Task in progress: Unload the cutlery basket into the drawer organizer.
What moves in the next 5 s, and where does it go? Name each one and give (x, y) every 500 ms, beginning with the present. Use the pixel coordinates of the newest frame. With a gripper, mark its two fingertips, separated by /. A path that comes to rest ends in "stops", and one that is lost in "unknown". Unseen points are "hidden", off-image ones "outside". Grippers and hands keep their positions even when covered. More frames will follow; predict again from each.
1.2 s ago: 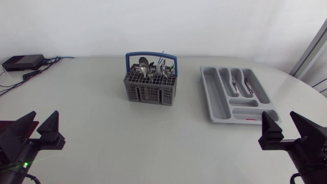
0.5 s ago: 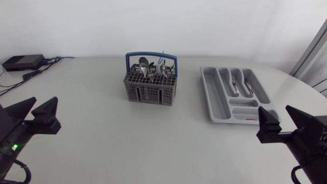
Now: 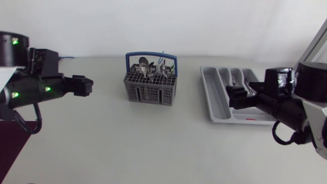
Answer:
gray cutlery basket with blue handle: (151, 83) (151, 83) (151, 83) (150, 84) (149, 85) (148, 88) (149, 99) (153, 112) stops
metal fork: (152, 81) (152, 81) (152, 81) (152, 82) (151, 84) (149, 86) (151, 98) (157, 113) stops
robot's left gripper: (77, 85)/(99, 87) (99, 82)/(116, 88) (111, 73)/(126, 81) (111, 70)/(127, 78) (118, 72)/(131, 79) (121, 71)/(132, 76) (124, 79)/(130, 83) (124, 92)/(135, 102) (134, 100)/(147, 124) (157, 101)/(165, 119) (158, 103)/(164, 117)
robot's right gripper: (225, 88)/(249, 85) (192, 92)/(209, 83) (174, 73)/(186, 66) (172, 72)/(175, 70) (172, 74)/(175, 72) (170, 76)/(173, 74) (172, 86)/(174, 83) (181, 107)/(191, 98) (198, 120)/(215, 99) (204, 132)/(220, 110) (204, 133)/(221, 110)

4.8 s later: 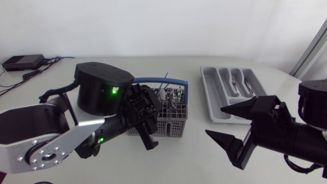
gray cutlery basket with blue handle: (155, 112) (155, 112) (156, 114) (156, 114) (154, 112) (152, 109) (151, 106) (150, 104) stops
metal fork: (157, 113) hidden hidden hidden hidden (149, 99) (148, 90) (147, 79) (157, 73) (168, 70) (169, 65)
robot's left gripper: (155, 101)/(162, 116) (161, 107)/(165, 117) (162, 107)/(163, 109) (161, 99)/(162, 102) (155, 88)/(156, 91) (151, 82)/(152, 85) (146, 76)/(148, 79) (141, 63)/(143, 67) (156, 57)/(158, 60) (167, 43)/(170, 46) (165, 49)/(168, 52)
robot's right gripper: (204, 133)/(221, 110) (204, 133)/(221, 111) (200, 138)/(216, 114) (176, 147)/(189, 120) (169, 146)/(181, 120) (166, 143)/(179, 118) (160, 139)/(172, 114) (158, 136)/(170, 112) (171, 106)/(188, 84) (174, 87)/(197, 67) (173, 79)/(187, 67)

